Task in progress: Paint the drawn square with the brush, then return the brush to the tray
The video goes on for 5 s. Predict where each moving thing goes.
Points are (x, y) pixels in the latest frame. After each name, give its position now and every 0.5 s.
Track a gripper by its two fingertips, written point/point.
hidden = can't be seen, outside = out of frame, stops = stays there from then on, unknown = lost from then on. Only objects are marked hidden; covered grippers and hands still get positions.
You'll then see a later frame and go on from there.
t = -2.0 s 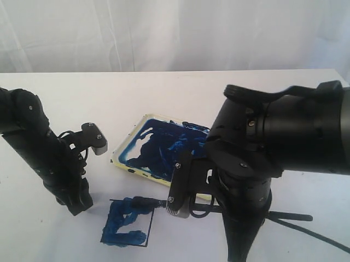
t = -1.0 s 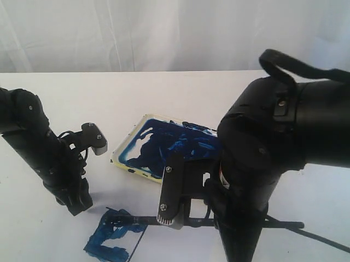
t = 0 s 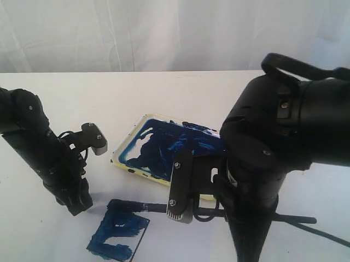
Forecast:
black paintbrush: (212, 212) (223, 226) (223, 233) (207, 233) (209, 242) (220, 240) (235, 233) (227, 221) (214, 230) (209, 231) (211, 231)
white paper with drawn square: (126, 234) (126, 234) (126, 234) (126, 234) (127, 233) (130, 230) (134, 224) stops
robot's right gripper: (242, 223)/(242, 214) (245, 246)/(245, 237) (266, 238)/(266, 228) (237, 247)/(237, 238) (239, 254)/(238, 245) (254, 251)/(253, 242) (269, 245)/(269, 235) (267, 232)/(267, 223) (246, 245)/(246, 236) (246, 244)/(246, 235) (261, 229)/(260, 220)

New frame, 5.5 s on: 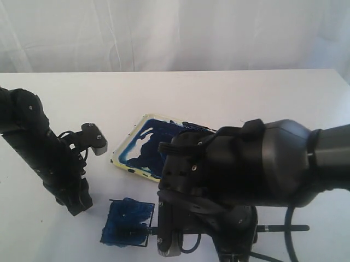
black paintbrush: (213, 230) (218, 228) (219, 220) (214, 222) (215, 225) (222, 215) (229, 208) (236, 202) (236, 204) (236, 209) (229, 214)
white paper with drawn square: (135, 223) (135, 223) (135, 223) (135, 223) (135, 223) (135, 223) (135, 223) (135, 223) (135, 223) (134, 224) (127, 234)
robot's right gripper: (246, 237)/(245, 228) (256, 228)/(255, 220) (247, 229)/(246, 220) (247, 230)/(246, 221) (248, 231)/(247, 222) (256, 219)/(255, 211) (262, 207)/(261, 199) (272, 203)/(270, 195) (270, 206)/(268, 198) (271, 209)/(268, 201) (263, 210)/(260, 201)

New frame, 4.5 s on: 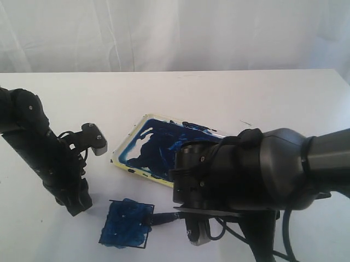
black paintbrush: (236, 209) (229, 214) (214, 234) (215, 228) (218, 217) (223, 212) (234, 199) (254, 173) (252, 149) (238, 146) (235, 151)
white paper with drawn square: (134, 224) (127, 234) (126, 234) (128, 232) (130, 229) stops
robot's right gripper: (271, 209)/(268, 201) (263, 210)/(260, 201) (255, 225)/(252, 217) (256, 226)/(253, 218) (255, 212)/(252, 204) (255, 209)/(253, 201) (259, 202)/(257, 193) (283, 185)/(283, 177) (282, 159)/(285, 153) (263, 165)/(265, 159) (261, 174)/(267, 158)

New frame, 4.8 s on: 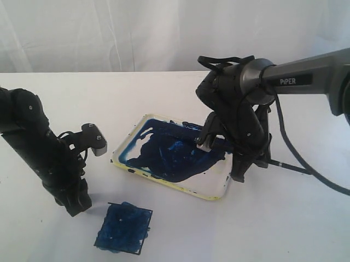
robot's left gripper: (79, 197)/(87, 211) (79, 196)/(88, 210) (77, 175)/(87, 188) (54, 172)/(62, 176) (2, 167)/(5, 167) outside outside outside outside outside outside
robot's right gripper: (264, 167)/(266, 162) (258, 179)/(268, 154) (235, 165)/(252, 143) (233, 144)/(241, 137) (302, 158)/(302, 158) (321, 166)/(321, 166) outside outside outside outside outside

